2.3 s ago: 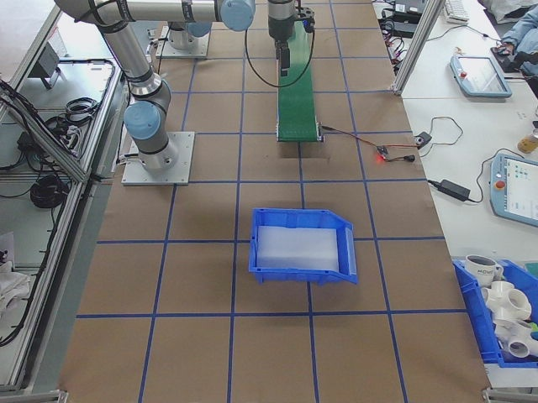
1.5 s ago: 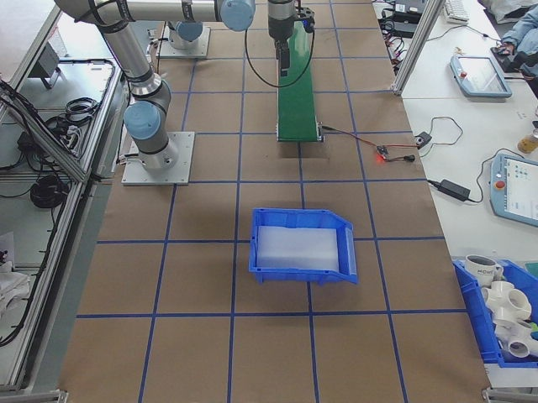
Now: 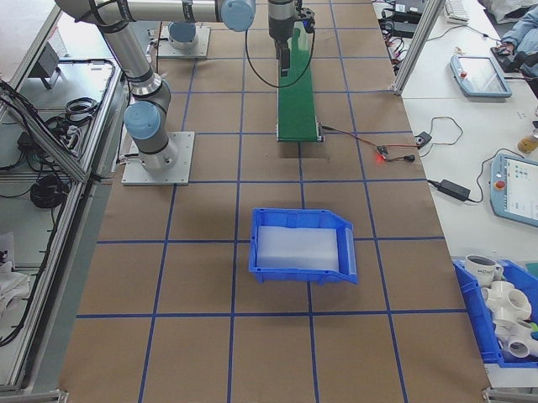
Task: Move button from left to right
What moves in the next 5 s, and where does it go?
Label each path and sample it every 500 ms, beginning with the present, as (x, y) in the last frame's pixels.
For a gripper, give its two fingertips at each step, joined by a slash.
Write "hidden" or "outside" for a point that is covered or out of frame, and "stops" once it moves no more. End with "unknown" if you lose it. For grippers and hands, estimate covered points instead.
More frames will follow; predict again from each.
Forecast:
small push button: (297, 33) (297, 34) (297, 37) (297, 41) (297, 45) hidden hidden hidden hidden hidden hidden
robot gripper: (284, 76)/(284, 71) (285, 76)/(285, 71) (285, 76)/(285, 71) (286, 77)/(286, 72) (287, 77)/(287, 72) (298, 82)/(298, 77) (304, 94)/(304, 89) (308, 102)/(308, 97) (303, 97)/(304, 92) (299, 91)/(301, 88) (298, 96)/(301, 93)

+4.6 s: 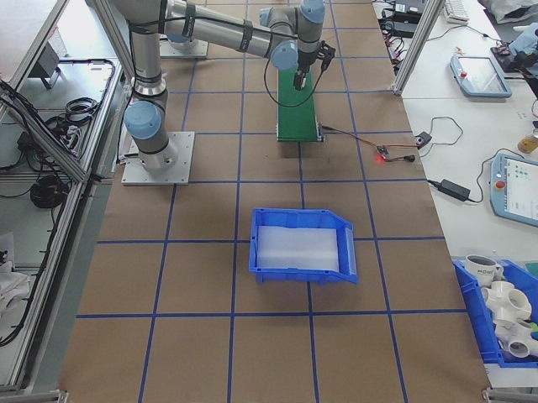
small push button: hidden hidden hidden (304, 113) (310, 123) (307, 149) (299, 186) (295, 210) (294, 228) (293, 247) (298, 255)
robot gripper: (298, 90)/(300, 86) (298, 98)/(301, 95) (299, 107)/(301, 103) (300, 116)/(302, 111) (310, 124)/(311, 120) (309, 150)/(309, 145) (301, 187)/(300, 182) (299, 213)/(297, 208) (299, 233)/(296, 228) (300, 254)/(295, 249) (304, 222)/(299, 217)

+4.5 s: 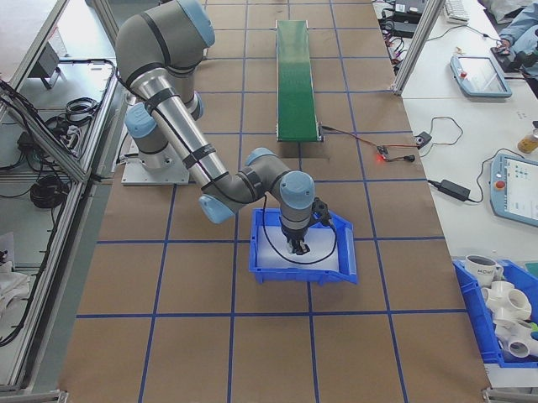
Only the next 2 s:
small push button: (293, 247) (298, 255) (303, 262) stops
robot gripper: (300, 254)/(295, 249) (304, 222)/(299, 217) (309, 191)/(303, 186) (307, 139)/(302, 134) (305, 83)/(301, 78)

